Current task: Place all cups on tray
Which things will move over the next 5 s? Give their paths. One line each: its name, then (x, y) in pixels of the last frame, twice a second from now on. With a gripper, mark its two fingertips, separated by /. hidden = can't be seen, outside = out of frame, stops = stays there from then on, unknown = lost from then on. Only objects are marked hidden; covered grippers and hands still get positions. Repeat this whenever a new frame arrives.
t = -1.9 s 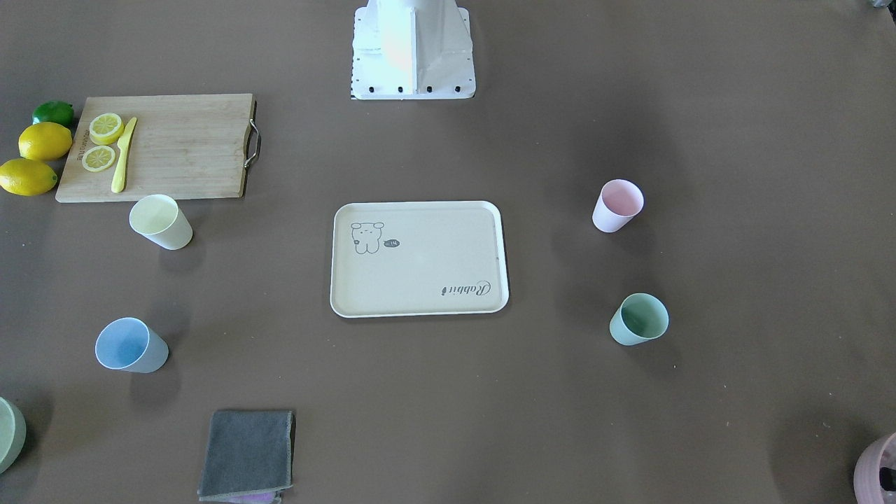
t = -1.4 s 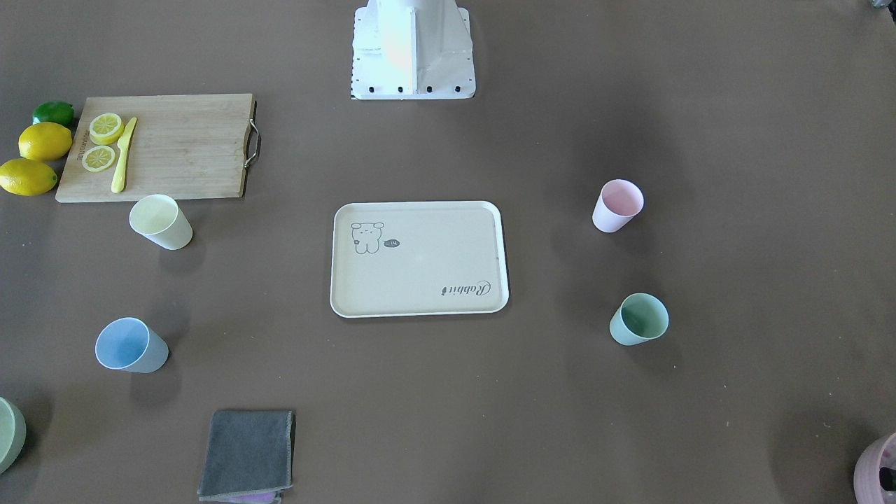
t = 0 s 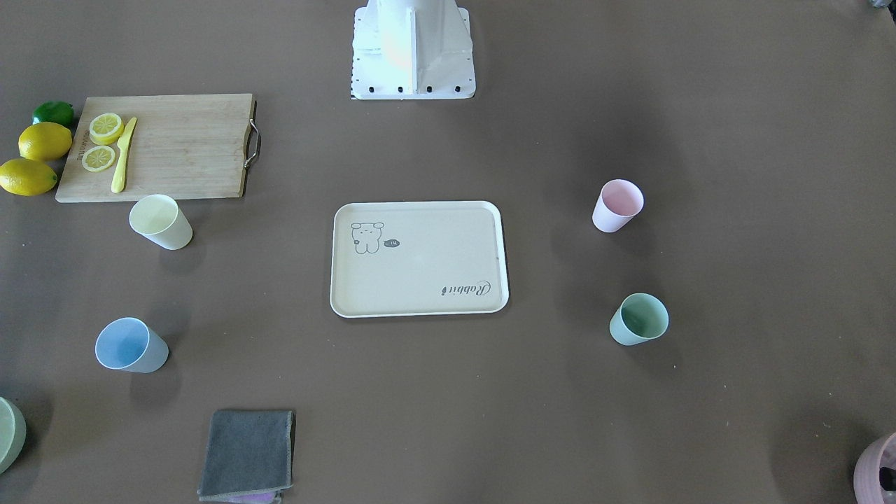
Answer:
cream cup: (161, 221) (161, 221) (161, 221) (161, 221) (197, 222) (251, 223) (300, 223) (325, 218) (349, 213) (357, 211) (357, 211)
pink cup: (617, 204) (617, 204) (617, 204) (617, 204) (617, 204) (617, 204) (608, 205) (555, 208) (502, 212) (482, 214) (477, 216)
robot's left gripper: outside outside/(853, 173) (806, 189)/(758, 190) (760, 192)/(713, 193) (722, 193)/(676, 194) (666, 197)/(623, 197) (645, 205)/(625, 205) (595, 206)/(594, 206) (521, 211)/(519, 211) (490, 218)/(488, 218) (510, 222)/(479, 225)
robot's right gripper: outside (63, 208)/(13, 223) (126, 211)/(78, 224) (147, 220)/(103, 232) (146, 229)/(132, 233) (187, 245)/(186, 245) (295, 228)/(293, 228) (335, 219)/(333, 219) (343, 219)/(328, 221) (267, 252)/(214, 261) (129, 326)/(67, 333)

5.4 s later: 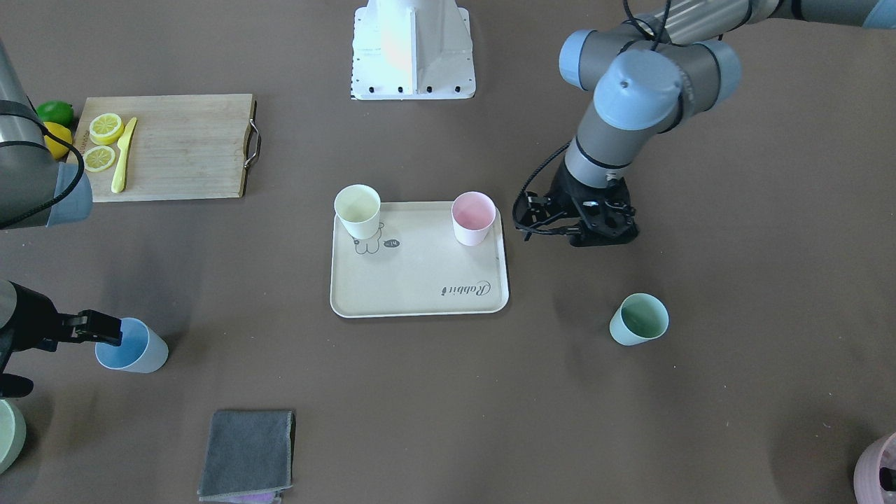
blue cup: (132, 346) (132, 346) (199, 321) (274, 294) (349, 266) (361, 262) stops
green cup: (638, 319) (638, 319) (628, 318) (616, 316) (604, 314) (553, 297) (495, 278) (473, 270) stops
robot's left gripper: (578, 236)/(527, 239) (688, 277)/(633, 277) (707, 306)/(653, 308) (685, 324)/(650, 325) (632, 317)/(630, 317) (543, 299)/(542, 299) (493, 272)/(491, 272) (573, 258)/(532, 262) (798, 244)/(737, 239) outside/(874, 214) outside/(879, 200)
robot's right gripper: (120, 339)/(60, 345) (130, 337)/(98, 339) (209, 325)/(207, 325) (317, 281)/(316, 281) (341, 262)/(338, 262) (350, 262)/(318, 263) (276, 279)/(222, 284) (192, 292)/(137, 297) (69, 298)/(8, 309) outside outside

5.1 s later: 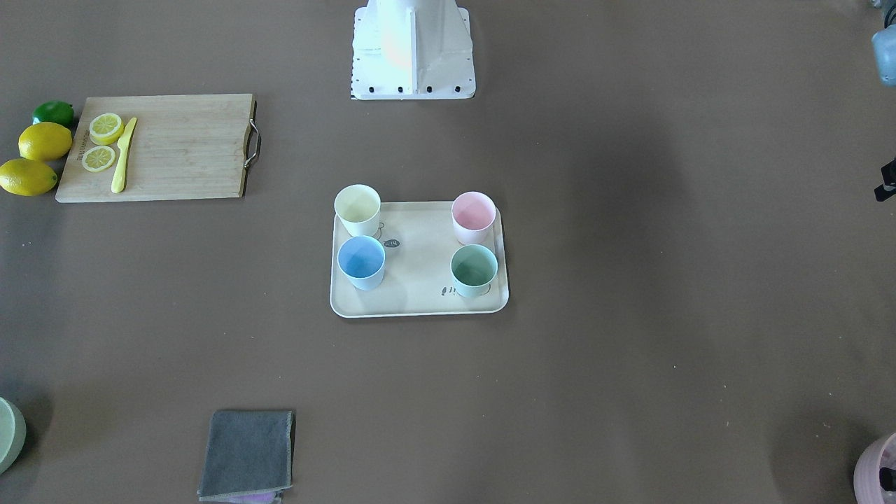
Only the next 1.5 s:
robot's left gripper: outside/(880, 197) outside outside outside

